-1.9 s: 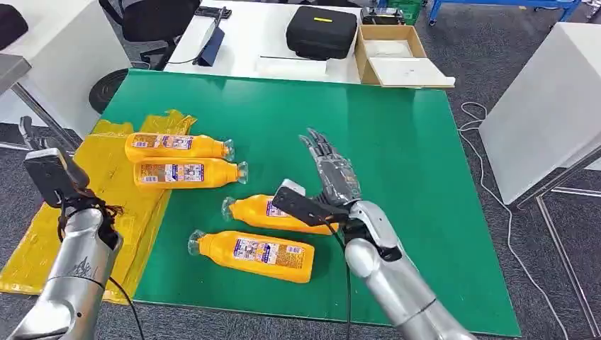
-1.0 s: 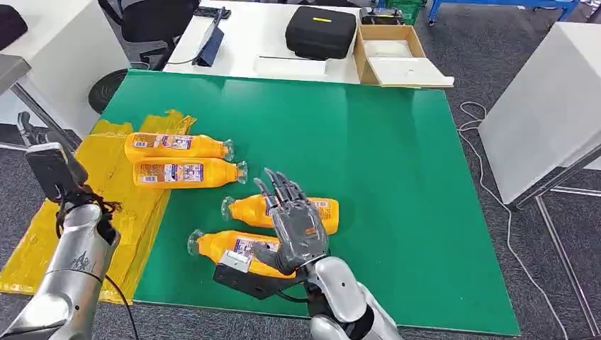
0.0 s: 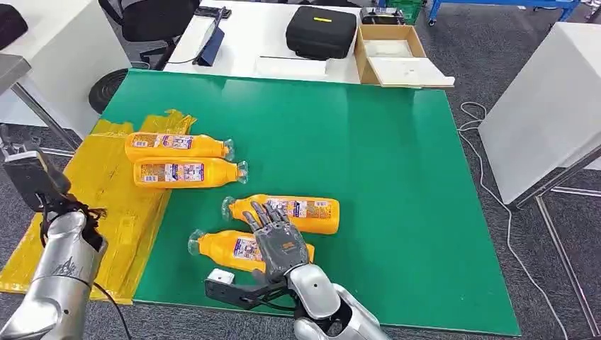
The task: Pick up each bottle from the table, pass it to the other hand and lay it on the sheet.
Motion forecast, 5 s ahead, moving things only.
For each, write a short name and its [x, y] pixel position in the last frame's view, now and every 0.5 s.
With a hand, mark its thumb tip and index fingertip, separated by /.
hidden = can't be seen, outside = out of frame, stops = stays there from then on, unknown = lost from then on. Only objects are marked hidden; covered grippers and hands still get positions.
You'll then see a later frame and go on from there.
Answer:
orange juice bottle: [254, 255] [254, 255] [254, 255] [254, 255] [254, 255] [254, 255] [254, 255] [254, 255] [252, 255] [250, 248] [247, 238]
left robot hand: [30, 147]/[5, 127] [20, 157]/[1, 140] [16, 159]/[0, 143] [17, 155]/[0, 139] [17, 150]/[0, 134] [26, 141]/[2, 127] [28, 142]/[2, 127] [38, 141]/[15, 122] [34, 145]/[9, 127] [29, 154]/[5, 137] [24, 165]/[3, 152]
right robot hand: [254, 273]/[244, 213] [258, 277]/[246, 219] [261, 281]/[247, 224] [261, 284]/[248, 229] [262, 287]/[250, 234] [262, 294]/[249, 238] [268, 299]/[259, 240] [291, 285]/[292, 228] [286, 283]/[281, 232] [283, 277]/[276, 229] [281, 267]/[277, 223]

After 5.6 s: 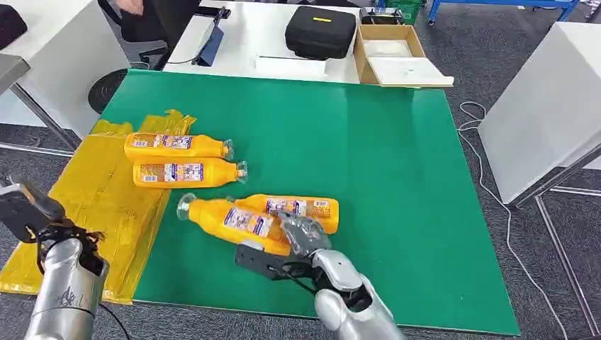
orange juice bottle: [177, 147] [158, 132] [153, 78] [194, 52] stops
orange juice bottle: [188, 173] [188, 173] [188, 174] [188, 174] [188, 174] [140, 151] [107, 73] [136, 59] [166, 69] [168, 69] [172, 68]
orange juice bottle: [244, 225] [240, 174] [227, 154] [204, 155] [167, 178] [163, 179] [167, 178] [173, 176] [156, 162] [122, 140] [131, 136]
left robot hand: [19, 179]/[0, 169] [111, 170]/[91, 153] [171, 174]/[149, 145] [185, 175]/[151, 145] [173, 178]/[157, 140] [172, 178]/[167, 142] [176, 172]/[175, 146] [181, 169]/[181, 147] [170, 155]/[162, 134] [146, 134]/[124, 113] [144, 146]/[115, 118]
right robot hand: [278, 255]/[277, 215] [274, 211]/[276, 167] [265, 193]/[266, 149] [247, 193]/[246, 150] [215, 215]/[212, 169] [211, 222]/[206, 176] [216, 220]/[212, 172] [221, 221]/[218, 172] [244, 203]/[253, 149] [277, 171]/[307, 112] [321, 155]/[326, 100]
human hand on the left: [143, 8]/[139, 15] [136, 79]/[128, 91] [141, 70]/[144, 91] [188, 51]/[199, 75] [157, 106]/[144, 119] [111, 122]/[97, 146] [96, 63]/[107, 89] [136, 56]/[152, 75] [162, 59]/[175, 72] [156, 45]/[167, 56] [165, 44]/[175, 60]
human hand on the right: outside [175, 36]/[177, 42] outside outside outside [151, 1]/[156, 4] [155, 3]/[161, 6] outside outside [173, 10]/[191, 16] [169, 12]/[187, 17]

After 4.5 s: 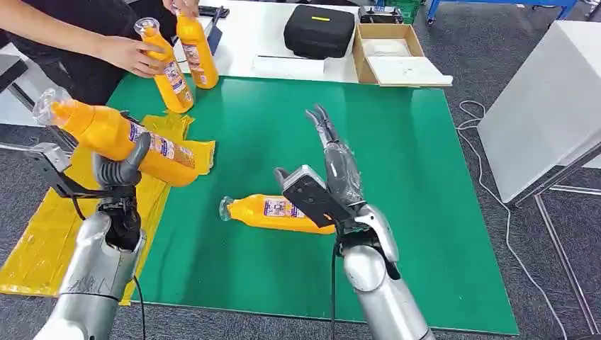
orange juice bottle: [122, 140] [131, 136] [121, 167] [121, 189] [146, 170] [153, 149] [99, 126] [86, 29] [130, 28] [155, 47] [156, 52]
left robot hand: [146, 134]/[124, 113] [144, 146]/[115, 118] [137, 181]/[122, 146] [141, 204]/[128, 162] [151, 198]/[128, 155] [145, 170]/[113, 136] [111, 142]/[81, 119] [111, 141]/[81, 118] [107, 140]/[78, 119] [109, 132]/[80, 111] [113, 128]/[87, 107]
right robot hand: [277, 171]/[307, 112] [321, 155]/[326, 100] [321, 167]/[313, 114] [294, 185]/[287, 135] [269, 188]/[272, 145] [272, 202]/[272, 169] [279, 222]/[277, 185] [286, 231]/[281, 196] [301, 235]/[301, 197] [305, 232]/[307, 198] [308, 231]/[310, 197]
human hand on the left: [156, 45]/[167, 56] [165, 44]/[175, 60] [137, 66]/[143, 80] [71, 100]/[72, 113] [74, 120]/[73, 135] [140, 119]/[136, 145] [100, 113]/[95, 131] [64, 13]/[108, 57] [114, 15]/[147, 34] [144, 39]/[159, 56] [139, 63]/[147, 77]
human hand on the right: [173, 10]/[191, 16] [169, 12]/[187, 17] [172, 8]/[191, 13] [159, 5]/[174, 11] [140, 24]/[153, 19] outside [134, 3]/[140, 11] outside outside outside outside

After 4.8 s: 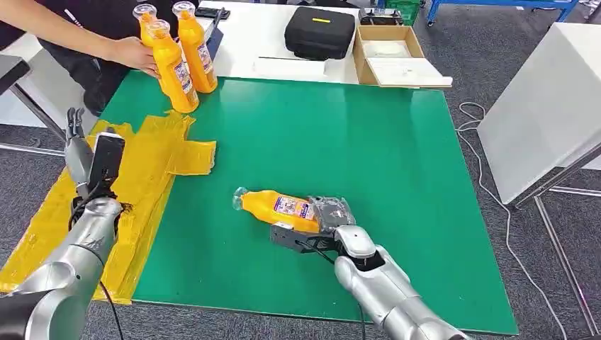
orange juice bottle: [290, 211] [290, 210] [270, 181] [249, 152] [228, 122] [208, 128] [187, 134] [179, 135] [178, 135] [170, 141] [136, 119]
left robot hand: [111, 129]/[82, 109] [116, 126]/[95, 105] [145, 134]/[123, 109] [173, 142]/[152, 113] [201, 150]/[180, 117] [199, 145]/[180, 110] [197, 140]/[179, 103] [195, 137]/[180, 100] [194, 136]/[181, 102] [182, 137]/[167, 102] [158, 126]/[121, 92]
right robot hand: [307, 231]/[309, 197] [310, 230]/[311, 197] [296, 206]/[295, 171] [282, 182]/[280, 144] [268, 158]/[264, 117] [247, 166]/[245, 127] [226, 174]/[226, 136] [217, 177]/[217, 140] [218, 176]/[216, 138] [241, 164]/[242, 124] [275, 155]/[279, 115]
human hand on the left: [146, 43]/[161, 62] [128, 94]/[126, 101] [120, 80]/[117, 87] [111, 66]/[108, 74] [103, 52]/[99, 61] outside outside outside outside [132, 14]/[130, 26] [92, 69]/[86, 79]
human hand on the right: outside outside outside outside [157, 6]/[164, 10] [145, 7]/[154, 12] [134, 9]/[143, 13] [130, 10]/[139, 15] [130, 10]/[139, 16] [132, 9]/[142, 13] outside

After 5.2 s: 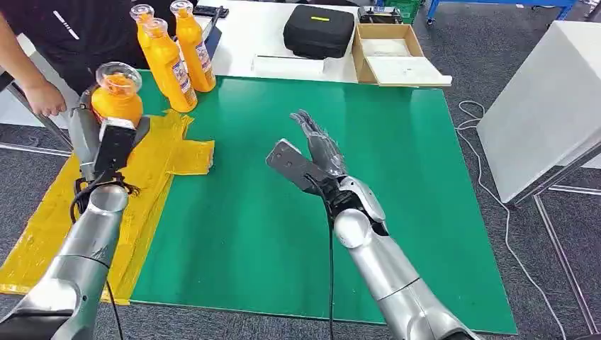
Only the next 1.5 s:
orange juice bottle: [117, 101] [133, 150] [153, 177] [177, 172]
left robot hand: [146, 119]/[97, 86] [157, 166]/[140, 126] [167, 197]/[163, 153] [177, 205]/[156, 159]
right robot hand: [289, 155]/[291, 115] [285, 159]/[286, 119] [276, 160]/[276, 119] [260, 156]/[259, 114]
human hand on the left: [65, 105]/[57, 114] [91, 99]/[85, 108] [103, 104]/[99, 114] [95, 125]/[92, 136]

